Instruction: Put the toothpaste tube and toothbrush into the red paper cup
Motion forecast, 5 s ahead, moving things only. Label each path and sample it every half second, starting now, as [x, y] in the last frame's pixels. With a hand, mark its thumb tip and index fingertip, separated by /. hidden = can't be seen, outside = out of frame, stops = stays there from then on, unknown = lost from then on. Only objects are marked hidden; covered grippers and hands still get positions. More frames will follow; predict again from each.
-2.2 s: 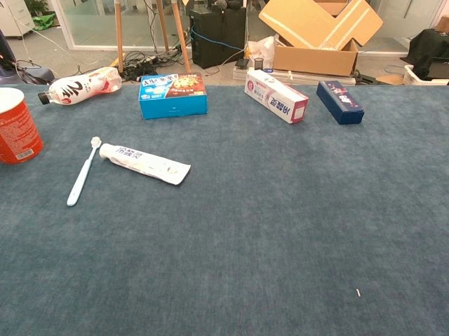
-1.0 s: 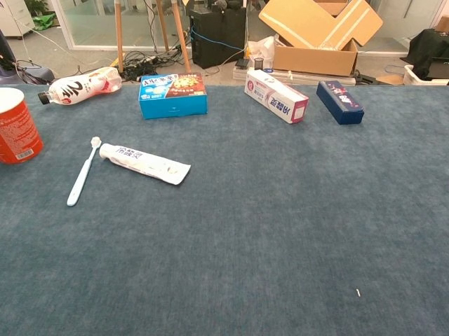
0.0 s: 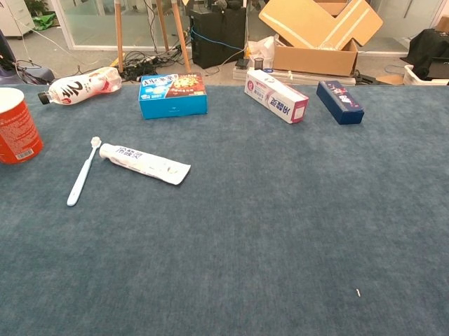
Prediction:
five-fingered robot hand: outside outside outside outside outside [2, 108]/[0, 74] [8, 110]/[0, 74] [14, 114]/[0, 76] [13, 117]/[0, 78] outside outside

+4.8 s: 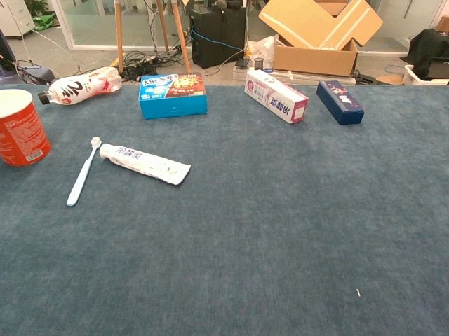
five-fingered robot hand: outside outside [44, 136]/[64, 93] [73, 157]/[95, 105] [101, 166]/[121, 130] [125, 179]/[148, 146] [136, 176]/[156, 150] [136, 169]/[149, 154] [131, 172]/[145, 155] [132, 172]/[145, 155] [135, 170]/[146, 153]

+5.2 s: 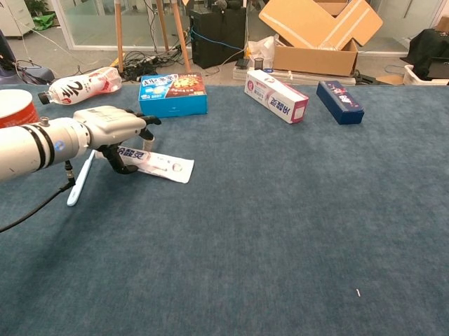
white toothpaste tube: [146, 162] [144, 154] [143, 146] [141, 138] [136, 125] [120, 101] [87, 66] [43, 43] [12, 35] [0, 36] [0, 59]
five-fingered robot hand: [136, 169]/[147, 152] [135, 160]/[144, 143] [134, 151]/[141, 134] [133, 142]/[140, 125] [128, 130]/[136, 112] [112, 106]/[120, 87] [77, 71]/[85, 50] [29, 46]/[36, 22] [0, 39]/[6, 12] outside outside

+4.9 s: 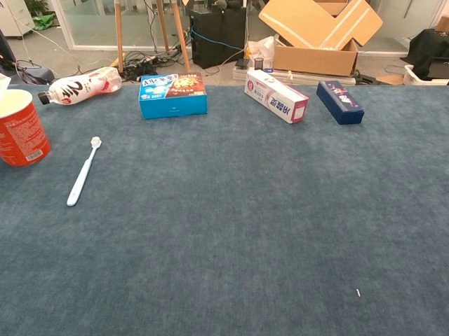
white toothpaste tube: [0, 56] [0, 72] [0, 87] [0, 92] [0, 102] [0, 107] [0, 109] stops

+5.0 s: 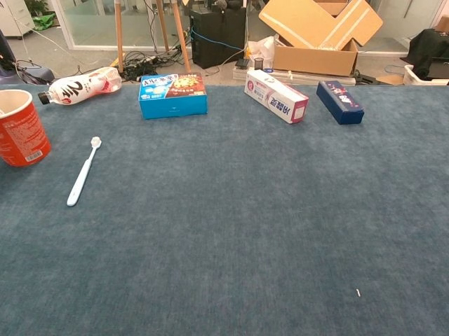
five-fingered robot hand: outside outside [9, 114]/[25, 84] [16, 135]/[42, 104] [5, 168]/[33, 146] [0, 175]/[33, 169] [6, 170]/[45, 179] [21, 179]/[57, 187] [26, 183]/[60, 191] [32, 187]/[64, 195] [42, 186]/[69, 196]

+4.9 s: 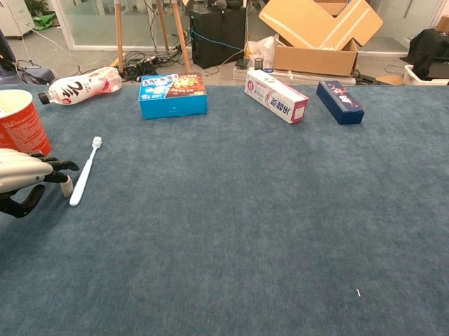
light blue toothbrush: [86, 172] [89, 172] [99, 171] [97, 171] [96, 171] [98, 171] [100, 170] [101, 169] stops
five-fingered robot hand: [41, 186]/[68, 196] [48, 183]/[75, 195] [52, 180]/[86, 186] [48, 182]/[83, 187] [55, 186]/[88, 192] [65, 183]/[97, 190] [74, 182]/[106, 188] [83, 180]/[113, 185] [87, 176]/[121, 177] [86, 171]/[126, 165] [95, 183]/[105, 165]

